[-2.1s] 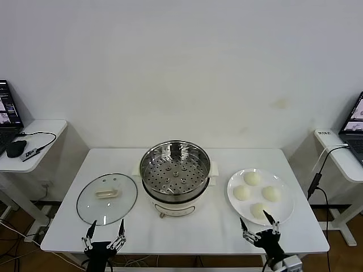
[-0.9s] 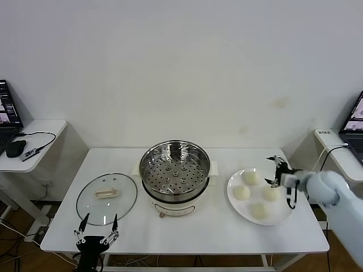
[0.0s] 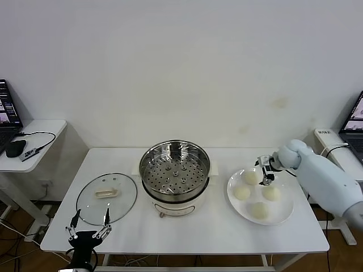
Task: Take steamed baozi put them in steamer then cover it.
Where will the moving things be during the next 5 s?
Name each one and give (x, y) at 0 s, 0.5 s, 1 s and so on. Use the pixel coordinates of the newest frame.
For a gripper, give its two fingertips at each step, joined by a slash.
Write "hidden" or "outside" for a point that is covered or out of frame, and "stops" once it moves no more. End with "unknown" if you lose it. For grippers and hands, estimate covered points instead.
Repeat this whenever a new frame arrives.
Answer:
white baozi: (252, 178) (251, 178) (250, 177) (253, 167) (235, 154) (203, 143) (180, 147) (172, 156) stops
robot's left gripper: (80, 209)/(108, 208) (79, 210)/(107, 209) (79, 210)/(107, 209) (80, 209)/(108, 209) (84, 205)/(112, 205) (77, 204)/(105, 204) (68, 206)/(97, 205) (67, 206)/(96, 205) (69, 205)/(98, 204) (70, 204)/(99, 203) (77, 200)/(105, 201)
robot's right gripper: (256, 166)/(259, 184) (254, 170)/(257, 186) (253, 172)/(255, 183) (256, 164)/(258, 175) (244, 135)/(246, 147) (203, 128)/(208, 139) (176, 143)/(184, 152) (167, 153)/(177, 159) (168, 152)/(183, 159) (174, 138)/(190, 151) (219, 137)/(228, 157)

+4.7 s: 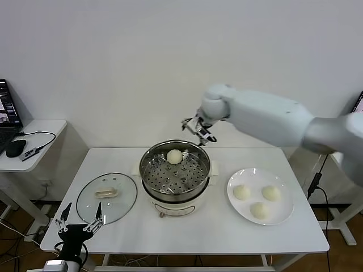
white baozi: (242, 192) (242, 192) (242, 192) (242, 192) (241, 192) (241, 189) (242, 178) (228, 155) (186, 159) (160, 163) (156, 168)
robot's left gripper: (72, 202)/(101, 201) (80, 199)/(108, 200) (81, 200)/(108, 202) (78, 200)/(106, 202) (78, 201)/(106, 203) (78, 201)/(105, 203) (78, 197)/(106, 200) (78, 195)/(107, 198) (72, 194)/(101, 196) stops
robot's right gripper: (188, 130)/(201, 146) (237, 146)/(245, 167) (248, 173)/(253, 193) (243, 181)/(248, 200) (240, 184)/(244, 202) (242, 186)/(244, 199) (246, 173)/(248, 186) (228, 142)/(229, 157) (178, 144)/(180, 159) (156, 161)/(157, 175) (157, 162)/(157, 177)

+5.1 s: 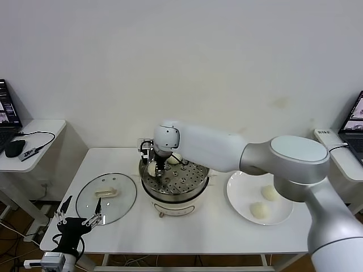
white baozi: (259, 210) (259, 210) (259, 210) (259, 210) (259, 210) (259, 210) (258, 209) (260, 206) (250, 184) (238, 157) (218, 160)
robot's left gripper: (72, 195)/(101, 196) (72, 194)/(101, 196) (77, 194)/(106, 197) (84, 198)/(112, 201) (83, 200)/(111, 203) (80, 202)/(108, 204) (79, 202)/(107, 205) (79, 201)/(108, 204) (82, 199)/(110, 202) (81, 197)/(109, 200) (73, 198)/(102, 201)
robot's right gripper: (157, 162)/(157, 177) (163, 157)/(164, 176) (199, 150)/(204, 170) (247, 169)/(254, 190) (261, 189)/(268, 209) (262, 201)/(269, 221) (257, 202)/(262, 220) (259, 202)/(263, 217) (264, 180)/(267, 195) (241, 148)/(244, 164) (193, 147)/(200, 162)

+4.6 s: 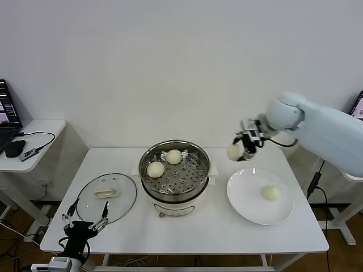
white baozi: (235, 152) (213, 162) (191, 172) (168, 182) stops
robot's left gripper: (79, 198)/(107, 200) (72, 199)/(101, 201) (70, 200)/(100, 201) (71, 200)/(100, 201) (71, 199)/(100, 201) (70, 195)/(100, 197) (76, 192)/(105, 195) (78, 194)/(107, 197) (76, 197)/(105, 200) stops
robot's right gripper: (232, 145)/(236, 161) (185, 151)/(193, 166) (166, 170)/(178, 182) (162, 178)/(177, 187) (161, 177)/(180, 188) (177, 156)/(193, 171) (228, 151)/(238, 170) (265, 169)/(271, 189) (275, 181)/(280, 200) (271, 185)/(275, 202) (270, 187)/(273, 200)

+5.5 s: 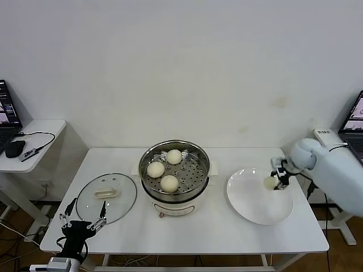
white baozi: (272, 182) (238, 165) (204, 147) (181, 163) (186, 167) stops
robot's left gripper: (77, 197)/(106, 200) (80, 194)/(108, 197) (77, 194)/(106, 197) (75, 195)/(104, 198) (76, 195)/(105, 198) (77, 195)/(105, 198) (78, 195)/(106, 198) (78, 198)/(106, 200) (73, 198)/(101, 200) (78, 192)/(99, 202) (96, 186)/(104, 200)
robot's right gripper: (272, 177)/(275, 189) (251, 142)/(253, 156) (205, 141)/(206, 156) (185, 157)/(185, 171) (189, 162)/(189, 175) (192, 158)/(191, 177) (194, 148)/(191, 169) (205, 138)/(194, 157) (233, 140)/(213, 151) (269, 186)/(247, 191) (278, 209)/(255, 212)

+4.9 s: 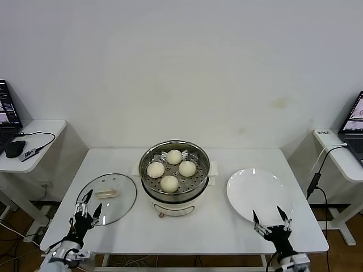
glass lid with cream handle: (107, 199) (107, 199) (107, 199) (106, 199) (103, 199) (90, 192) (89, 178) (126, 171) (161, 163) (173, 165) (174, 166)
robot's left gripper: (94, 189)/(103, 202) (101, 180)/(105, 194) (102, 172)/(105, 186) (102, 175)/(105, 184) (101, 180)/(101, 181) (87, 171)/(88, 172) (84, 152)/(84, 154) (126, 147)/(126, 149) (158, 141)/(158, 142) (171, 142)/(172, 143) (173, 144)/(173, 145)
robot's right gripper: (277, 206)/(254, 209) (281, 217)/(258, 219) (279, 222)/(256, 224) (276, 224)/(253, 227) (275, 225)/(252, 227) (270, 223)/(248, 226) (269, 221)/(246, 225) (269, 220)/(247, 224) (264, 220)/(242, 225) (261, 220)/(239, 226) (259, 221)/(238, 226)

